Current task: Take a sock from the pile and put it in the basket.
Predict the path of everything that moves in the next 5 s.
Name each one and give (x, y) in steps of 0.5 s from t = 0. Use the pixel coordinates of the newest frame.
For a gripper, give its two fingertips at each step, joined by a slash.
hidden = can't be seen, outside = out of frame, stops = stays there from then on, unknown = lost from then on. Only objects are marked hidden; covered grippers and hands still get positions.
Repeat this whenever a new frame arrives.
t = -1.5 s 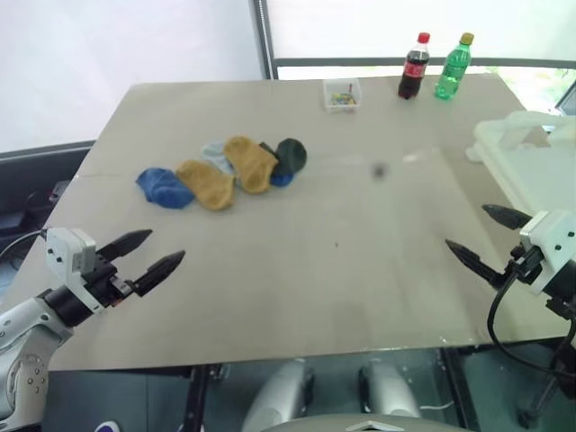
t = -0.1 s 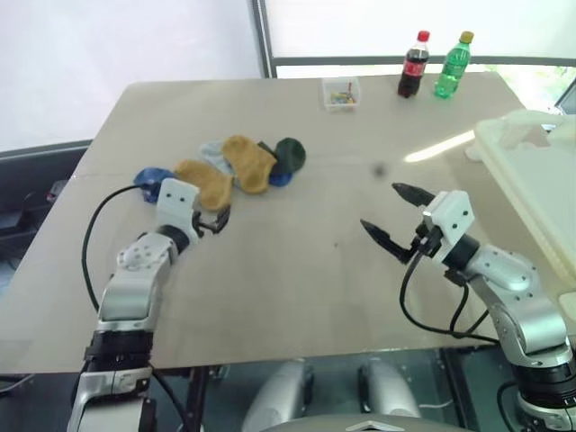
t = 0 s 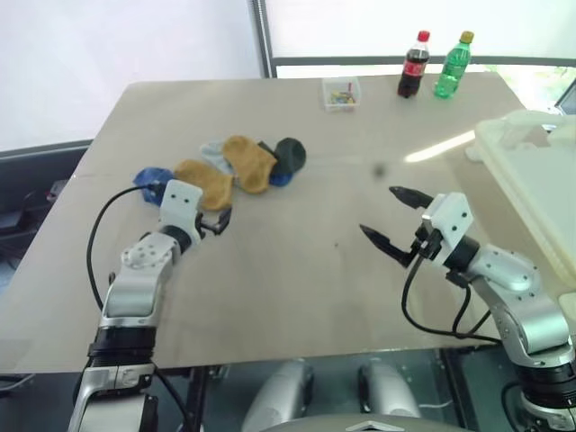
mustard yellow sock: (204, 184) (207, 186) (211, 189) (246, 230) (331, 247) (327, 257) (322, 258) (333, 264) (359, 273) (360, 270) (359, 266)
left gripper: (190, 188)/(232, 206) (211, 198)/(234, 208) (231, 208)/(237, 211) (256, 260)/(260, 263) (347, 267)/(352, 271) (301, 238)/(313, 256) (289, 218)/(301, 235) (271, 224)/(284, 239) (269, 229)/(282, 247) (293, 227)/(306, 242) (312, 221)/(326, 236)
right gripper: (389, 188)/(359, 224) (389, 196)/(361, 234) (390, 204)/(364, 243) (397, 210)/(373, 248) (410, 207)/(382, 246) (408, 229)/(376, 257) (357, 253)/(336, 286) (358, 280)/(354, 288) (386, 265)/(390, 273) (394, 244)/(386, 265) (394, 236)/(373, 264)

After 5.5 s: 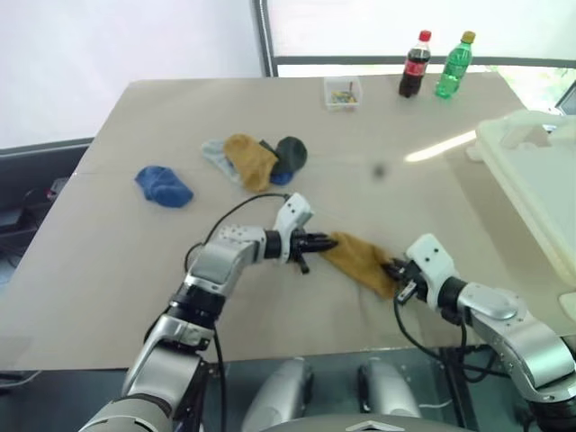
mustard yellow sock: (362, 265) (358, 268) (355, 278) (355, 283) stops
mustard yellow sock: (250, 162) (248, 162) (249, 162) (251, 162) (251, 162) (251, 161) (249, 161) (249, 160) (252, 203) (275, 242) (279, 247)
left gripper: (334, 239)/(338, 243) (319, 263)/(322, 266) (308, 265)/(322, 278) (287, 245)/(308, 263) (271, 219)/(298, 234) (256, 192)/(287, 206) (248, 176)/(277, 187) (254, 181)/(263, 184) (254, 230)/(258, 233) (281, 269)/(284, 273) (280, 271)/(291, 283)
right gripper: (389, 259)/(381, 266) (387, 254)/(383, 261) (384, 243)/(379, 272) (387, 222)/(375, 262) (394, 213)/(378, 251) (402, 204)/(381, 241) (408, 198)/(383, 235) (407, 200)/(383, 236) (400, 202)/(376, 240) (392, 207)/(371, 244) (382, 215)/(360, 249)

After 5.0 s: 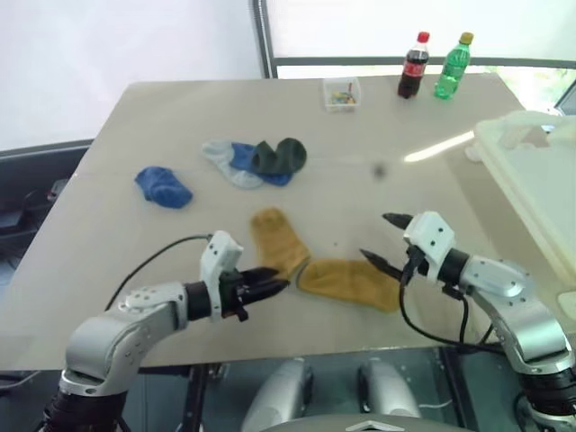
mustard yellow sock: (279, 247) (280, 248) (275, 238) (273, 228) (277, 233) (284, 226) (337, 258) (352, 278) (358, 280) stops
left gripper: (280, 271)/(291, 283) (265, 204)/(275, 214) (267, 205)/(271, 209) (249, 207)/(252, 211) (250, 216)/(253, 219) (260, 218)/(262, 222) (305, 250)/(308, 253) (318, 257)/(320, 260) (316, 251)/(335, 269) (311, 235)/(327, 257) (308, 242)/(314, 255)
right gripper: (382, 215)/(360, 249) (356, 210)/(334, 245) (362, 210)/(339, 245) (351, 208)/(328, 237) (318, 220)/(298, 240) (309, 220)/(305, 224) (381, 253)/(374, 257) (393, 283)/(387, 287) (405, 274)/(390, 289) (427, 251)/(408, 273) (380, 280)/(375, 285)

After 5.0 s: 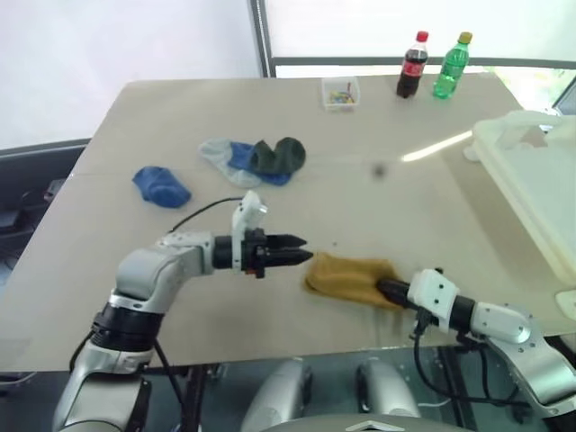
mustard yellow sock: (356, 283) (356, 283) (359, 283) (367, 283) (376, 283) (379, 289) (382, 292) (380, 292) (379, 294) (377, 303) (397, 291)
mustard yellow sock: (359, 280) (359, 280) (360, 280) (367, 280) (375, 279) (379, 286) (382, 291) (380, 290) (379, 293) (377, 302) (397, 290)
left gripper: (308, 242)/(314, 255) (292, 268)/(304, 280) (315, 280)/(323, 286) (336, 272)/(342, 276) (364, 274)/(368, 286) (397, 295)/(401, 301) (390, 290)/(394, 301) (351, 269)/(353, 300) (328, 259)/(333, 297) (314, 243)/(324, 283) (315, 235)/(321, 279)
right gripper: (380, 280)/(375, 285) (379, 279)/(374, 284) (378, 280)/(373, 285) (377, 282)/(373, 286) (378, 284)/(374, 289) (383, 296)/(379, 301) (405, 276)/(397, 285) (413, 237)/(386, 266) (404, 265)/(374, 292) (383, 297)/(373, 301) (397, 283)/(392, 287)

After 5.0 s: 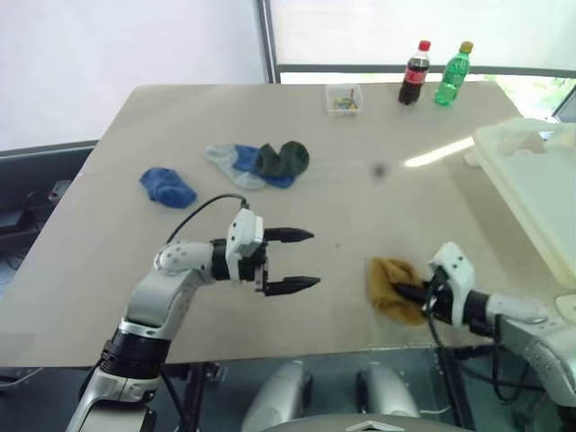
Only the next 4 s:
mustard yellow sock: (397, 291) (461, 241) (524, 191) (546, 170) (544, 170) (542, 164) (537, 165) stops
mustard yellow sock: (397, 290) (461, 240) (524, 190) (546, 169) (544, 169) (542, 163) (537, 164) stops
left gripper: (315, 235)/(321, 279) (322, 219)/(333, 262) (329, 203)/(344, 244) (325, 195)/(343, 234) (312, 193)/(333, 228) (304, 193)/(328, 225) (307, 192)/(330, 225) (296, 197)/(320, 228) (277, 203)/(302, 232)
right gripper: (397, 283)/(392, 287) (461, 235)/(457, 239) (525, 187)/(521, 191) (546, 162)/(536, 167) (549, 157)/(525, 165) (536, 149)/(502, 164) (544, 147)/(517, 153) (502, 157)/(471, 170) (443, 175)/(408, 206)

